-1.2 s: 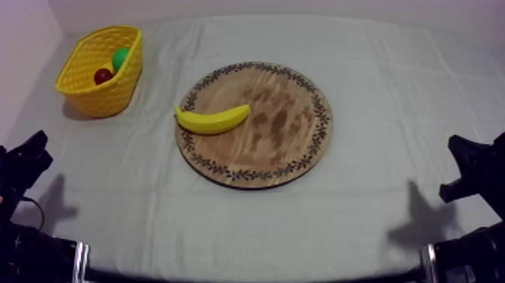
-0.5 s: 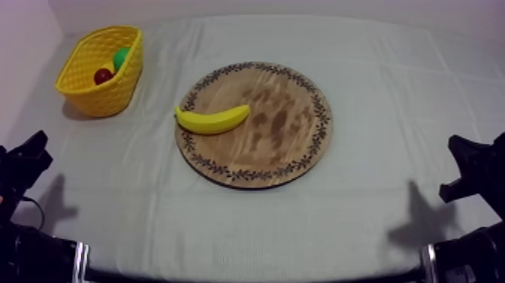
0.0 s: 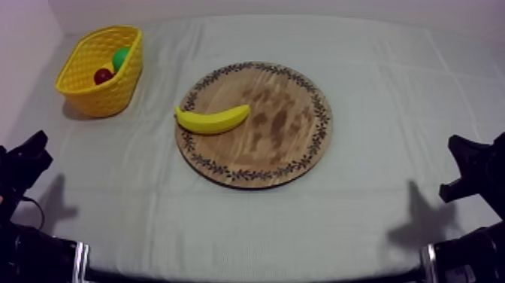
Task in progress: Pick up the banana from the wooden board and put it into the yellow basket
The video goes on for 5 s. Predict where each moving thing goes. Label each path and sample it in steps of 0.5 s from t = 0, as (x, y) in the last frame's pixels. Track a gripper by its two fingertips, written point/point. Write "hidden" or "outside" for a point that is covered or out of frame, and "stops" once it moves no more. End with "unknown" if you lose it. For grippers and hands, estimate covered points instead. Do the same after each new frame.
robot's left gripper: (43, 136)/(43, 136) (43, 136)/(43, 136) (43, 109)/(43, 109) (43, 46)/(43, 46) (110, 5)/(110, 5) (167, 30)/(168, 32) (161, 41)/(176, 70) (176, 69)/(190, 103) (193, 99)/(203, 131) (203, 113)/(211, 141) (208, 119)/(213, 132)

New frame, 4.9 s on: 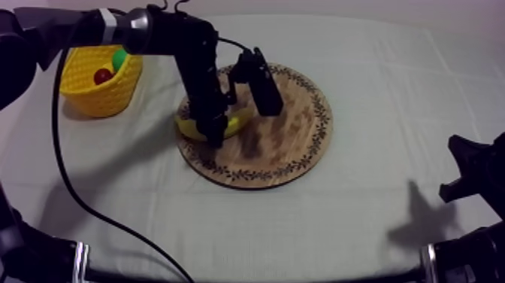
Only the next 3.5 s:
yellow banana: (214, 127) (194, 92) (151, 54) (94, 25) hidden hidden hidden hidden
robot's left gripper: (209, 121)/(214, 134) (195, 91)/(202, 103) (137, 21)/(147, 31) (82, 7)/(92, 12) (73, 20)/(95, 30) (48, 7)/(67, 12) (12, 8)/(14, 8) (18, 77)/(19, 77)

